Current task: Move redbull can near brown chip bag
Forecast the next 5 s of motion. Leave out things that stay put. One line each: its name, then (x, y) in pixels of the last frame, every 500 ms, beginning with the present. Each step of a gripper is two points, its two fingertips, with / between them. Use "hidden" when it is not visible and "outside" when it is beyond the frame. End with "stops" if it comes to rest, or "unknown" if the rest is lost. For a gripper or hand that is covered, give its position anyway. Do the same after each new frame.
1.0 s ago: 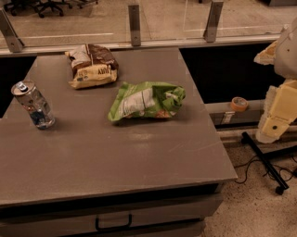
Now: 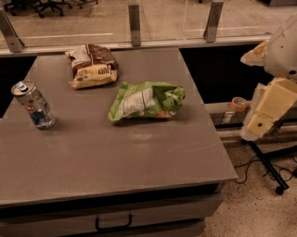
redbull can: (33, 105) (33, 105) (33, 105) (33, 105) (33, 105) (33, 105) (33, 105) (33, 105) (33, 105) (35, 102) (47, 91)
robot gripper: (246, 136)/(242, 60) (193, 133)/(197, 63) (134, 130)/(147, 66) (129, 127)/(144, 62) (110, 131)/(132, 69) (82, 135)/(113, 76) (56, 131)/(90, 77) (35, 133)/(71, 82) (22, 129)/(56, 89) (26, 115)/(45, 95) (38, 103)/(57, 86)

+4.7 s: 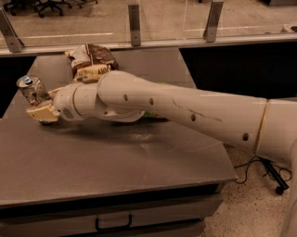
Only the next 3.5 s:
redbull can: (37, 99) (52, 87) (66, 76) (74, 77) stops
brown chip bag: (93, 66) (93, 66) (93, 66) (93, 66) (96, 64) stops
robot gripper: (28, 111)/(46, 94) (43, 99)/(62, 83) (58, 87)/(78, 71) (65, 86)/(83, 70) (64, 91)/(90, 69) (62, 96)/(100, 67) (68, 94)/(113, 60) (75, 91)/(126, 53)

